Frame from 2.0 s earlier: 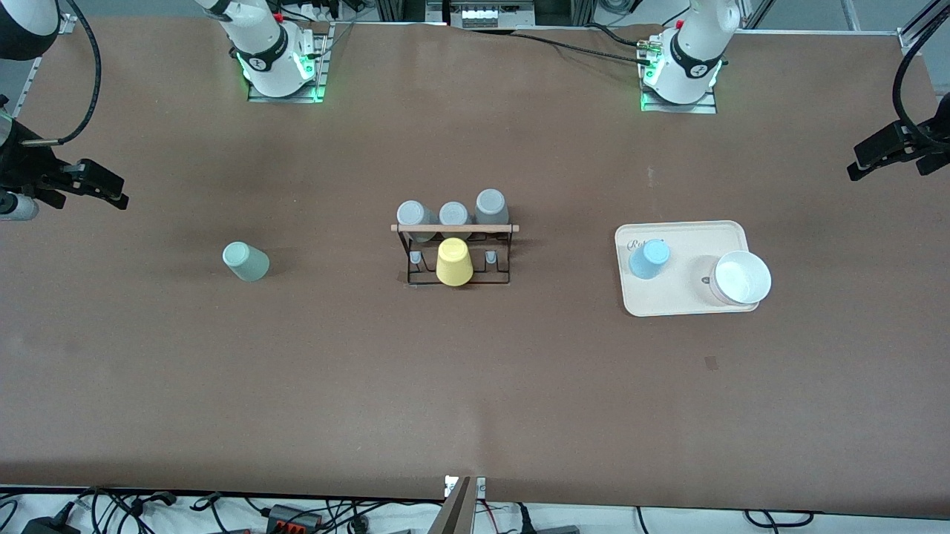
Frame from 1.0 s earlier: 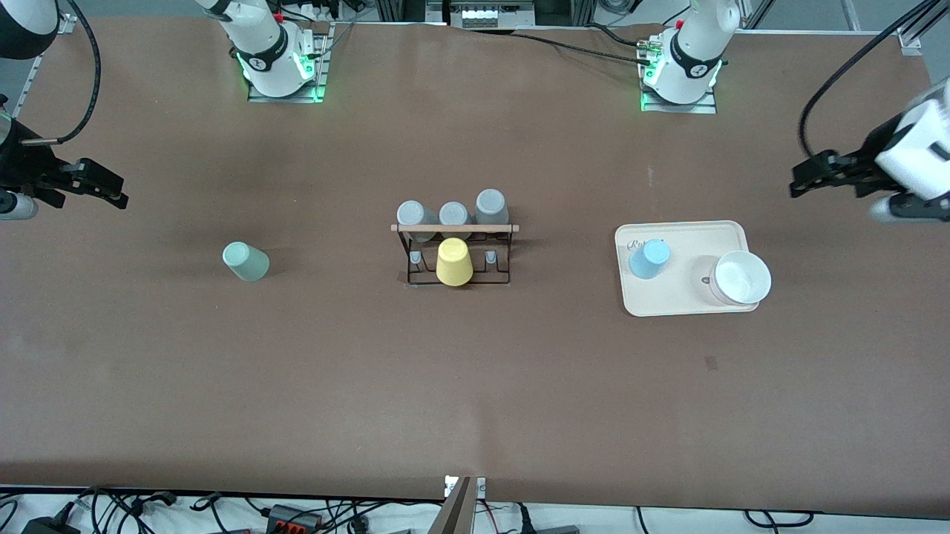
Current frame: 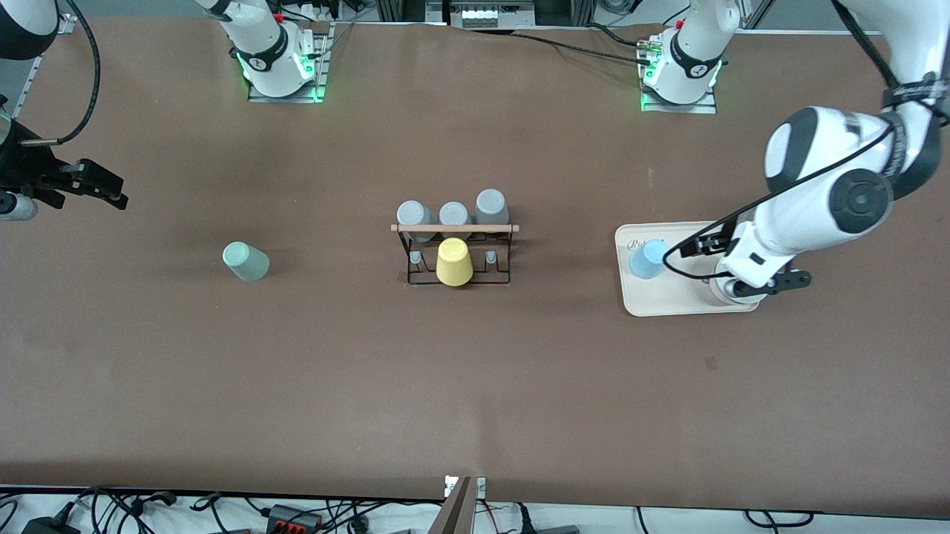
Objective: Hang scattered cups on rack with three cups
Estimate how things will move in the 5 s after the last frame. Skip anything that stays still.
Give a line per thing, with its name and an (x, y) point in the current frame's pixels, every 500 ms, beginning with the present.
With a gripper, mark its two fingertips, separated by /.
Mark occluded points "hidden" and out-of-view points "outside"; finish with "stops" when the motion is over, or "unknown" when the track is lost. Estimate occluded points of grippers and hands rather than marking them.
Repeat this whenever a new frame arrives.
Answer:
light blue cup: (649, 258) (649, 258) (649, 258) (649, 258) (646, 260) (641, 264) (632, 267) (558, 268) (515, 267) hidden hidden
robot's left gripper: (685, 252)/(729, 245) (657, 255)/(697, 247) (637, 259)/(675, 251) (638, 257)/(675, 250) (643, 256)/(669, 251) (659, 268)/(687, 262) (623, 265)/(652, 254) (547, 262)/(575, 247) (493, 256)/(520, 239) (479, 251)/(504, 235) (480, 259)/(504, 243)

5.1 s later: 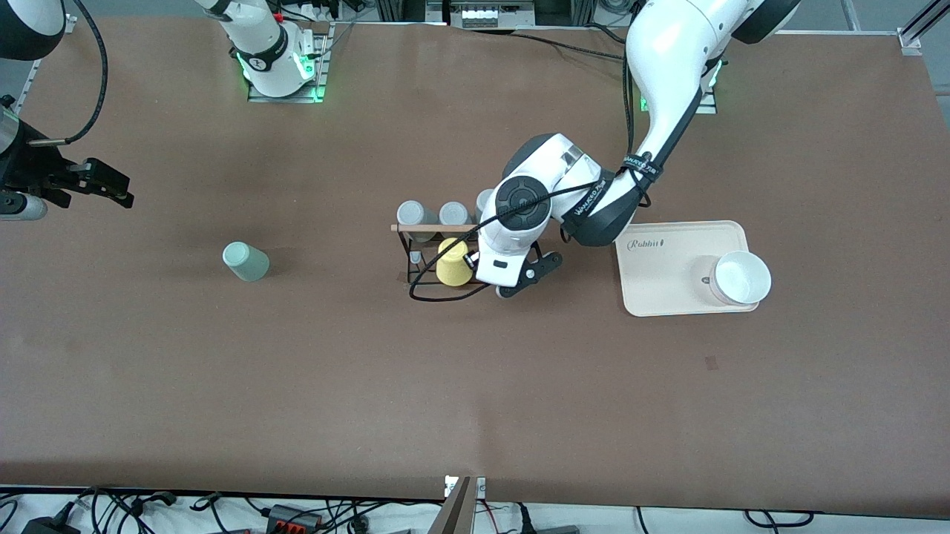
robot's left gripper: (481, 260)/(505, 244) (479, 263)/(504, 247) (481, 274)/(516, 251) (603, 271)/(649, 247) (730, 265)/(780, 242) (787, 248)/(844, 232) (835, 211)/(899, 206) (857, 181)/(921, 178) (855, 166)/(921, 163) stops
robot's right gripper: (71, 203)/(128, 203) (70, 202)/(128, 203) (71, 203)/(128, 203) (78, 207)/(135, 207) (85, 208)/(140, 208) (122, 224)/(173, 223) (151, 234)/(199, 231) (183, 244)/(226, 242) (210, 257)/(250, 254) (219, 260)/(258, 257) (219, 261)/(258, 260)

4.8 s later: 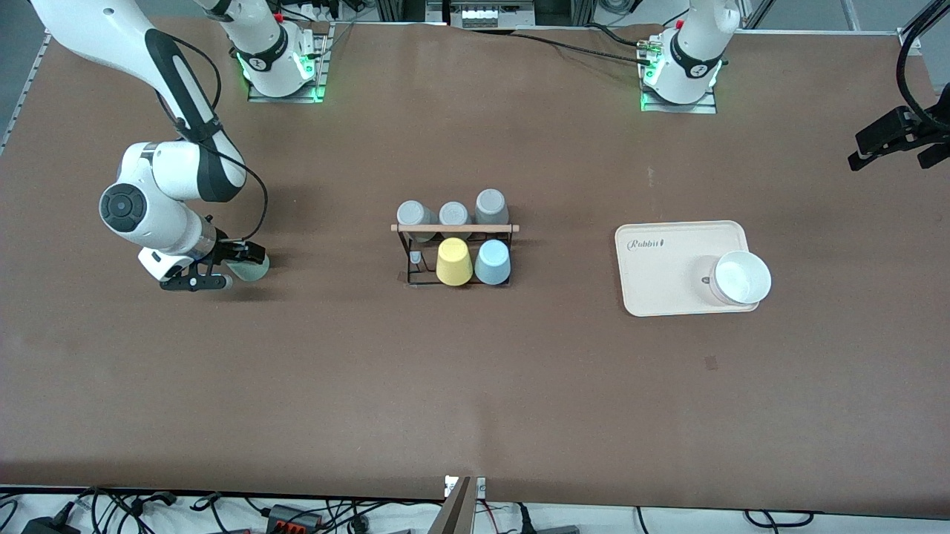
mint green cup: (246, 261) (246, 261) (240, 267) (302, 270) (374, 262) (408, 260) (417, 261) stops
robot's right gripper: (219, 261)/(258, 260) (224, 259)/(256, 259) (215, 267)/(244, 266) (272, 269)/(304, 267) (355, 248)/(387, 253) (392, 247)/(422, 254) (398, 248)/(428, 255) (397, 251)/(426, 259) (378, 255)/(420, 270) (293, 268)/(340, 286) (173, 283)/(221, 297)

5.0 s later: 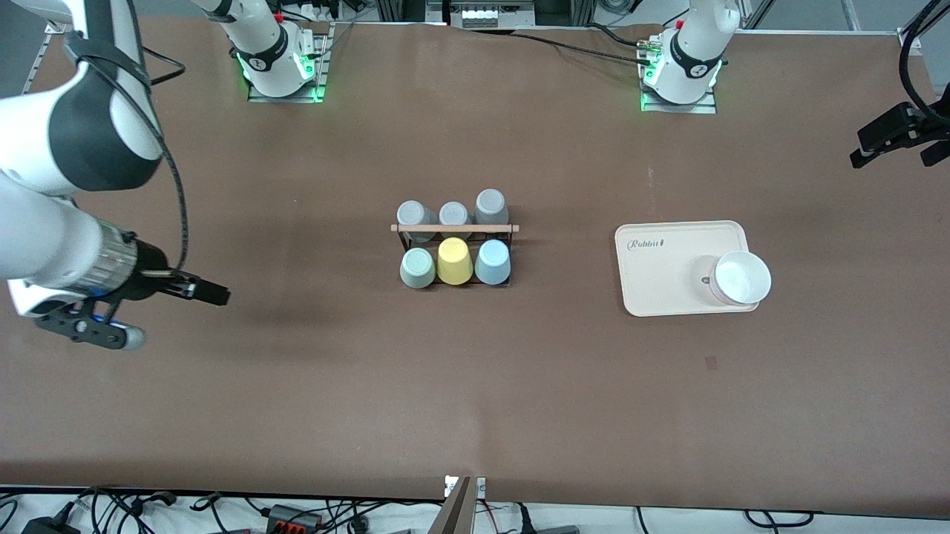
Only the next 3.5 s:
robot's right gripper: (177, 283)/(225, 297) (57, 267)/(114, 270) (39, 253)/(100, 253) (49, 235)/(110, 234) (68, 208)/(126, 207) stops

